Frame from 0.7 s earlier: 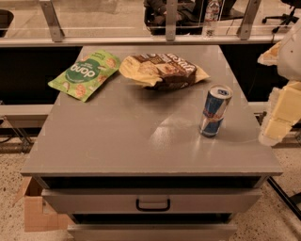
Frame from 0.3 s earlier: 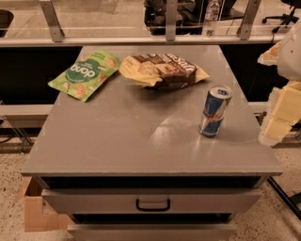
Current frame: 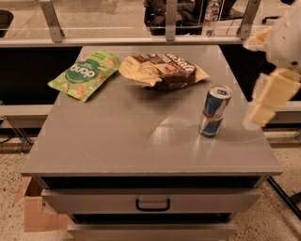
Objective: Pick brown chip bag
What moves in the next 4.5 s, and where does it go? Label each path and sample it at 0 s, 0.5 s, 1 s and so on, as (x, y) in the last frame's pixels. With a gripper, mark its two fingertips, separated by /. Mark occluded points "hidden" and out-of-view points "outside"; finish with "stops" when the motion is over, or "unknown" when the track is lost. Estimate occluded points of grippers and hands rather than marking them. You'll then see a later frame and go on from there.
brown chip bag: (163, 71) (163, 71) (163, 71) (163, 71) (163, 71) (163, 71) (163, 71) (163, 70) (163, 68) (160, 62)
robot gripper: (250, 126)/(245, 45) (216, 110)/(215, 32) (189, 101)/(194, 23) (166, 94)/(178, 16) (157, 94)/(170, 21) (156, 95)/(166, 31) (155, 97)/(162, 41) (153, 87)/(155, 60) (155, 76)/(156, 62) (157, 57)/(160, 45)

